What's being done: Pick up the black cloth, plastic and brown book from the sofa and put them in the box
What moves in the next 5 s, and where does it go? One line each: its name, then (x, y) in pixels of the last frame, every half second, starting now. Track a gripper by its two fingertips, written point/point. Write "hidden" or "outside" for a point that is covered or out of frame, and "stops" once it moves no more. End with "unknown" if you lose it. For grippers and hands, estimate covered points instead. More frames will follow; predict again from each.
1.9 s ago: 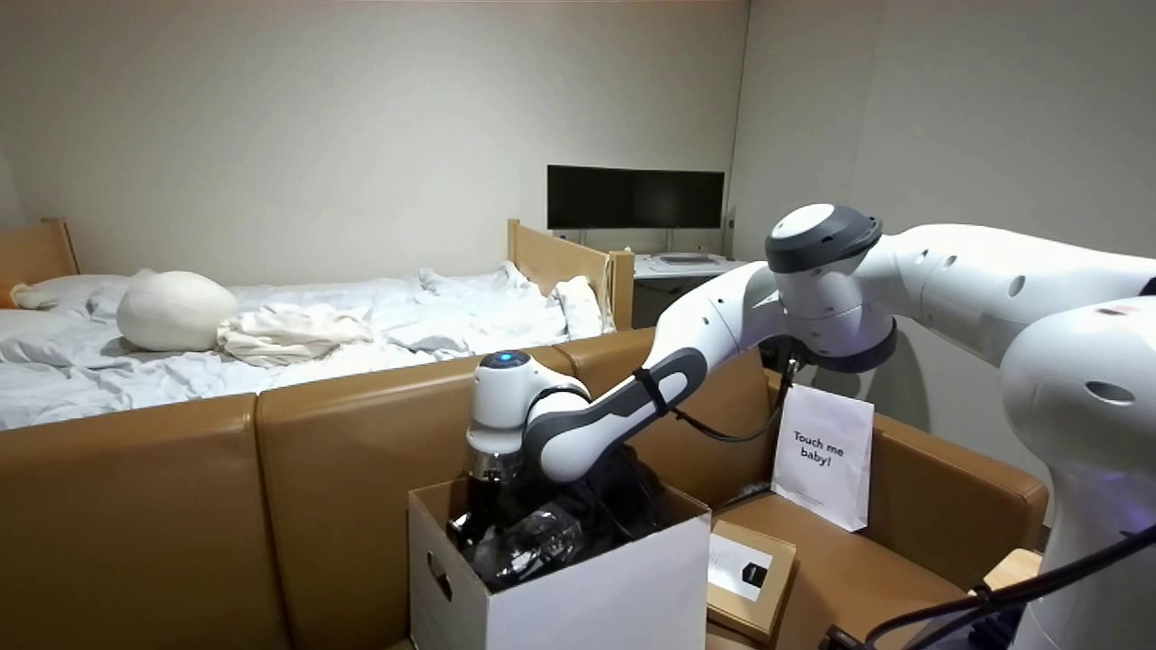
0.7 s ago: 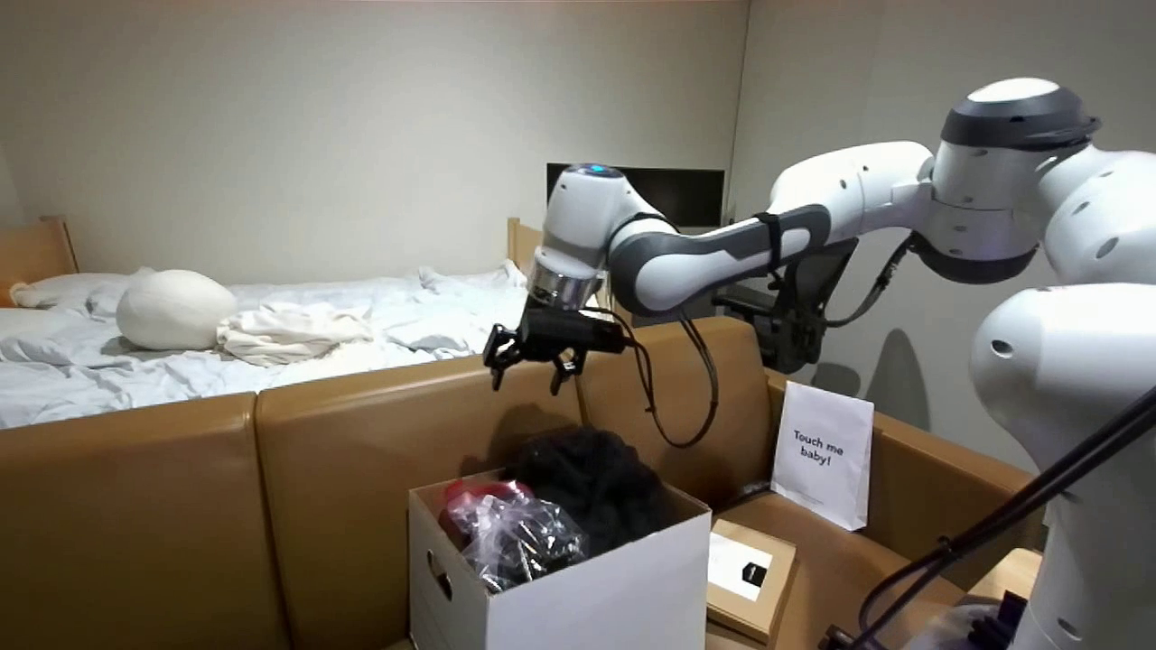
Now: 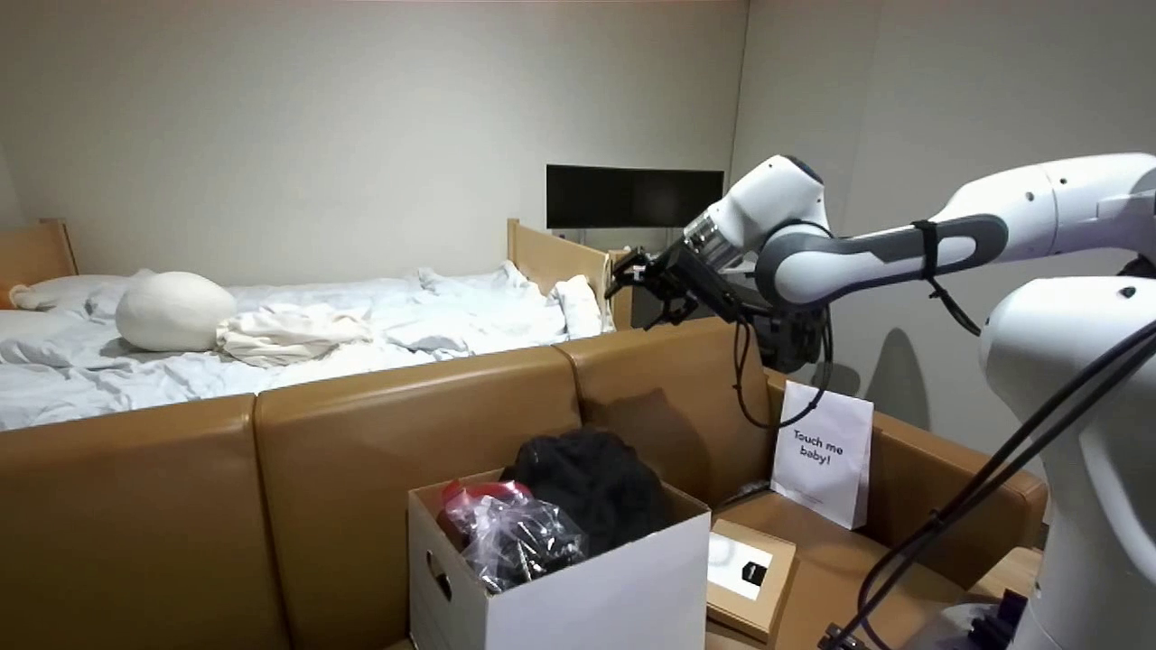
gripper: (642, 327)/(607, 298) (578, 287)/(534, 262) (571, 265)/(509, 245) (616, 258)/(550, 245) (715, 270)/(654, 262) (727, 267)/(666, 261) (797, 265)/(743, 272) (813, 326)/(762, 339) (798, 338)/(747, 348) (797, 339)/(747, 351) (773, 368)/(735, 386)

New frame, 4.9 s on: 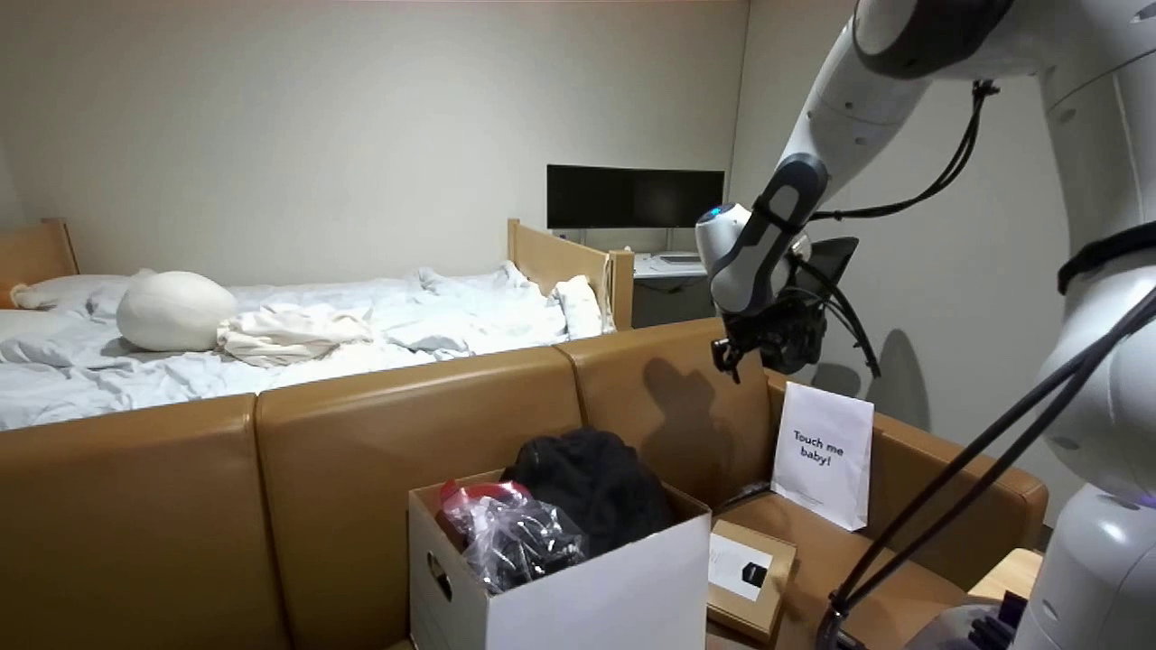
gripper: (778, 364)/(738, 381) (754, 419)/(724, 434) (763, 462)/(743, 477) (751, 511)/(741, 521) (794, 547)/(785, 548) (763, 510)/(744, 507) (746, 504)/(715, 508) (768, 530)/(729, 536) (807, 516)/(766, 518) (805, 516)/(764, 518) (797, 526)/(757, 533)

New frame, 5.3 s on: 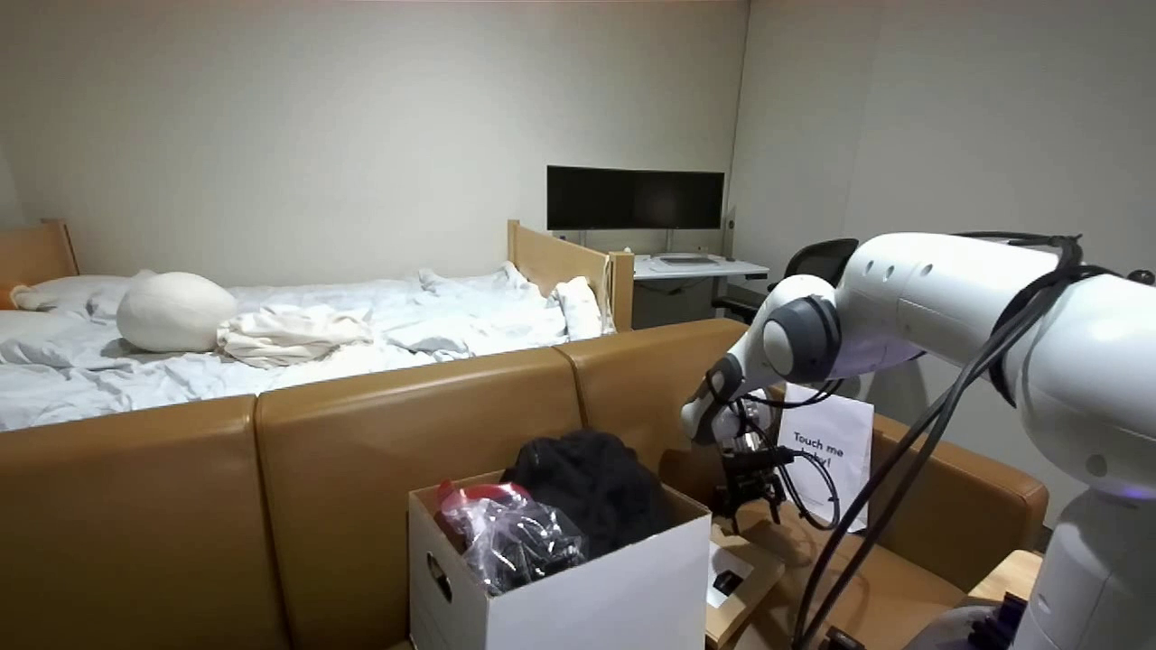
brown book with white label: (717, 585) (715, 583) (715, 583) (715, 580) (715, 582) (724, 593) (744, 619) (758, 639) stops
gripper: (776, 522)/(739, 532) (763, 514)/(734, 528) (755, 514)/(737, 530) (741, 503)/(736, 522) (724, 504)/(733, 525) (737, 533)/(763, 548) (761, 552)/(800, 548) (771, 513)/(807, 497) (764, 521)/(783, 514) (768, 552)/(768, 551) (769, 558)/(758, 560)

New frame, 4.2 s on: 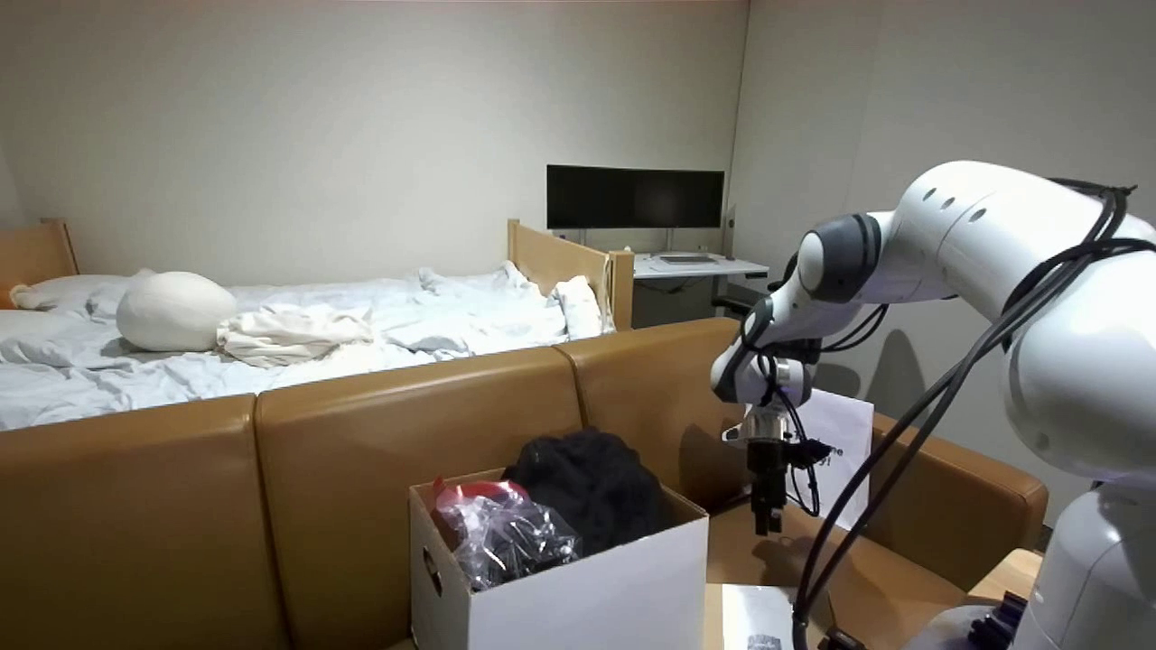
brown book with white label: (759, 639) (759, 639) (759, 639) (759, 639) (759, 639) (763, 625) (768, 605) (772, 583) (764, 529) (783, 506) (809, 501)
gripper: (763, 535)/(775, 532) (770, 559)/(763, 560) (766, 560)/(756, 561) (764, 605)/(755, 597) (760, 593)/(748, 585) (756, 607)/(750, 603) (767, 602)/(763, 598) (767, 551)/(763, 549) (756, 495)/(751, 497) (768, 467)/(760, 471) (812, 466)/(804, 470)

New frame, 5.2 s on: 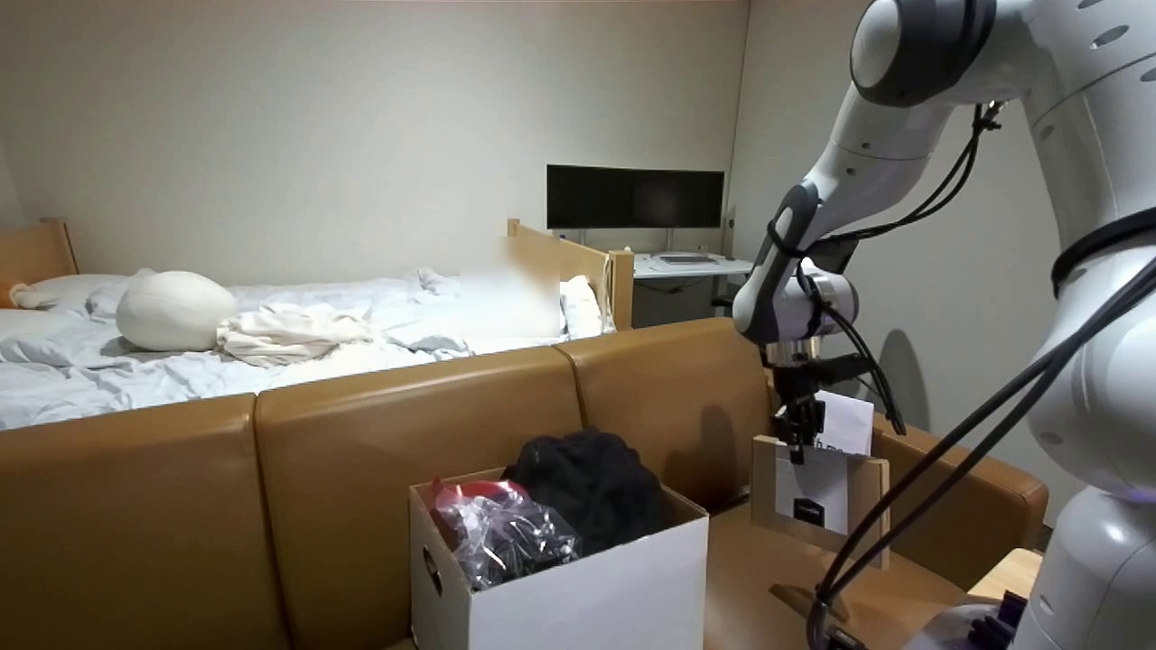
brown book with white label: (818, 500) (735, 454) (652, 409) (582, 381) (571, 426) (576, 462) (580, 498) (585, 505) (590, 503) stops
clear plastic bag with red top: (502, 531) (502, 531) (502, 531) (502, 531) (502, 529) (505, 517) (507, 505) (514, 501) (523, 501) stops
black cloth: (582, 498) (582, 498) (582, 498) (582, 500) (580, 510) (567, 525) (554, 541) stops
gripper: (807, 460)/(799, 464) (769, 373)/(762, 379) (672, 336)/(667, 346) (560, 334)/(555, 346) (563, 399)/(559, 410) (558, 460)/(553, 470) (568, 469)/(563, 479) (587, 489)/(578, 507) (601, 450)/(584, 483) (627, 373)/(604, 406) (708, 353)/(677, 368)

